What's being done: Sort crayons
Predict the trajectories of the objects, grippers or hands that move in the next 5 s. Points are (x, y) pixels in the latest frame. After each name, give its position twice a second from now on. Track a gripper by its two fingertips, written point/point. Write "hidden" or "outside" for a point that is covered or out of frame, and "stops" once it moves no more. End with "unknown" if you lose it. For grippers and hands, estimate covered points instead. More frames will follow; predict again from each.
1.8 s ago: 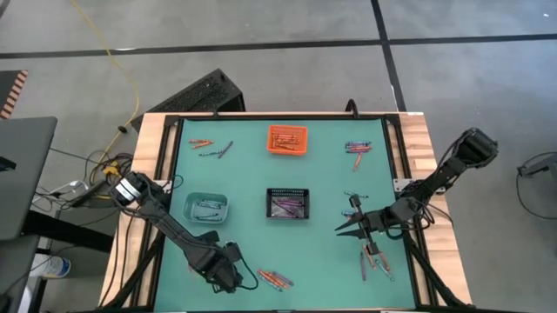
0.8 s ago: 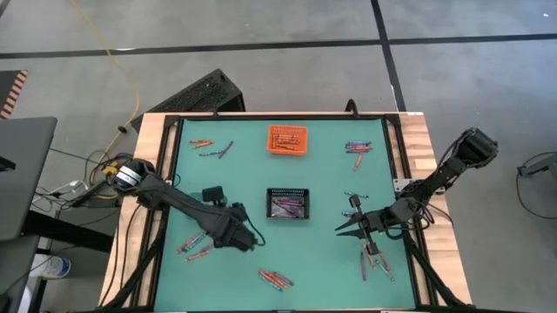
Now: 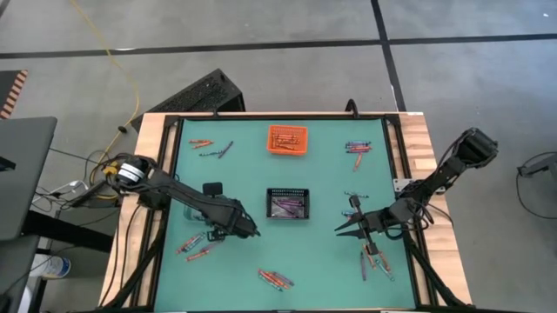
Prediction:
robot's left gripper: (207, 204)/(207, 208) (206, 229)/(208, 234) (193, 251)/(194, 255) (189, 247)/(190, 247) (187, 252)/(188, 253) (176, 248)/(176, 250) (183, 242)/(183, 244) (192, 236)/(192, 238) (191, 240)/(195, 250) (179, 245)/(183, 255) (177, 248)/(179, 256)

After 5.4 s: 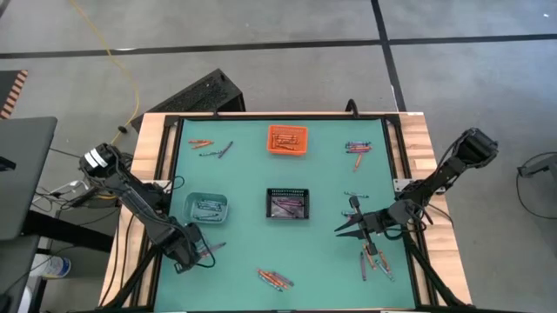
orange crayon: hidden hidden hidden (270, 174) (286, 139) stops
purple crayon: (213, 249) (218, 259) stops
robot's left gripper: (178, 245)/(179, 246) (184, 232)/(185, 232) (217, 229)/(217, 230) (270, 157)/(270, 158) (285, 140)/(285, 140) (285, 135)/(285, 136) (281, 136)/(282, 139) (272, 137)/(274, 146) (253, 193)/(252, 203) (239, 247)/(237, 258) (208, 243)/(210, 252)
robot's right gripper: (336, 235)/(335, 231) (336, 235)/(335, 231) (336, 235)/(335, 231) (336, 235)/(335, 231) (335, 233)/(333, 229) (334, 234)/(333, 230) (334, 234)/(333, 230) (334, 234)/(333, 230) (333, 239)/(331, 235) (314, 261)/(313, 257) (304, 268)/(303, 263)

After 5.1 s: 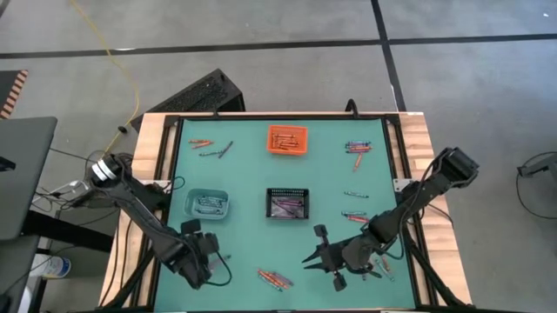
teal crayon: hidden (200, 256) (200, 256) hidden hidden hidden hidden hidden hidden (210, 207) (210, 207)
robot's left gripper: (207, 245)/(208, 254) (204, 248)/(206, 256) (204, 247)/(205, 252) (210, 241)/(210, 243) (214, 205)/(214, 206) (214, 203)/(214, 204) (214, 202)/(214, 205) (214, 200)/(214, 207) (227, 195)/(227, 202) (238, 200)/(237, 207) (232, 199)/(231, 206)
robot's right gripper: (304, 267)/(303, 263) (305, 266)/(303, 262) (305, 266)/(303, 262) (305, 266)/(304, 262) (305, 265)/(304, 261) (306, 265)/(304, 261) (306, 265)/(304, 261) (306, 265)/(304, 261) (326, 247)/(325, 242) (354, 240)/(356, 237) (366, 249)/(372, 243)

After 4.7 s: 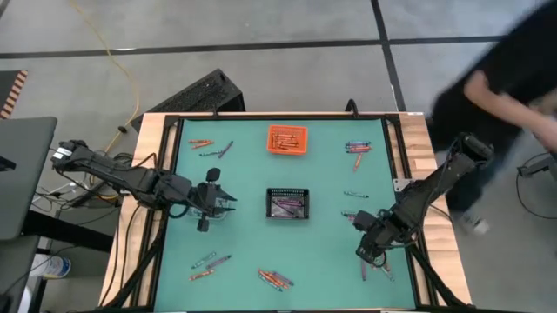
orange crayon: (369, 256) hidden hidden hidden hidden (313, 190) (301, 168) (288, 146) (284, 142) stops
robot's left gripper: (237, 200)/(235, 207) (233, 200)/(232, 207) (233, 199)/(232, 207) (233, 200)/(232, 207) (233, 200)/(232, 207) (233, 200)/(232, 207) (232, 202)/(231, 209) (232, 204)/(231, 211) (225, 191)/(224, 199) (213, 182)/(213, 189) (215, 180)/(215, 187)
robot's right gripper: (364, 245)/(366, 241) (361, 252)/(368, 246) (367, 256)/(372, 251) (367, 252)/(370, 249) (345, 224)/(345, 224) (298, 179)/(298, 179) (286, 140)/(286, 139) (288, 138)/(288, 136) (299, 140)/(301, 135) (329, 161)/(331, 156) (345, 192)/(347, 187)

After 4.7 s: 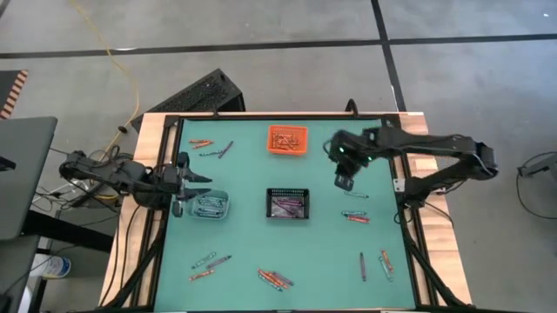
teal crayon: (356, 194) hidden hidden hidden hidden hidden (250, 206) (219, 216) (210, 212) stops
robot's left gripper: (212, 181)/(211, 188) (216, 183)/(216, 190) (220, 188)/(221, 195) stops
robot's right gripper: (335, 172)/(337, 167) (351, 195)/(353, 189) (351, 196)/(352, 190) (350, 199)/(351, 195) (344, 189)/(344, 189) (300, 184)/(300, 184) (248, 208)/(248, 208) (216, 219)/(216, 219) (212, 208)/(212, 207) (218, 208)/(218, 201) (288, 239)/(287, 231)

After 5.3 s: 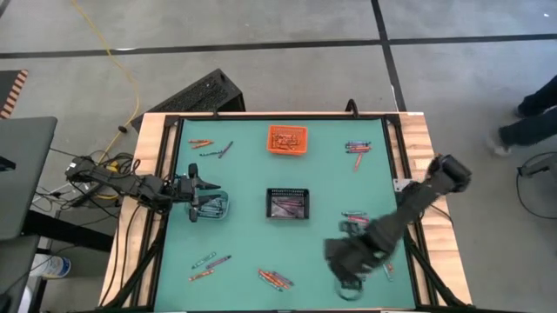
robot's right gripper: (339, 265)/(339, 256) (376, 273)/(381, 267) (359, 262)/(365, 258) (292, 272)/(293, 265) (261, 276)/(262, 268) (257, 275)/(257, 267) (254, 287)/(255, 279) (267, 291)/(268, 283) (261, 281)/(263, 273) (256, 270)/(258, 263) (256, 274)/(258, 267)

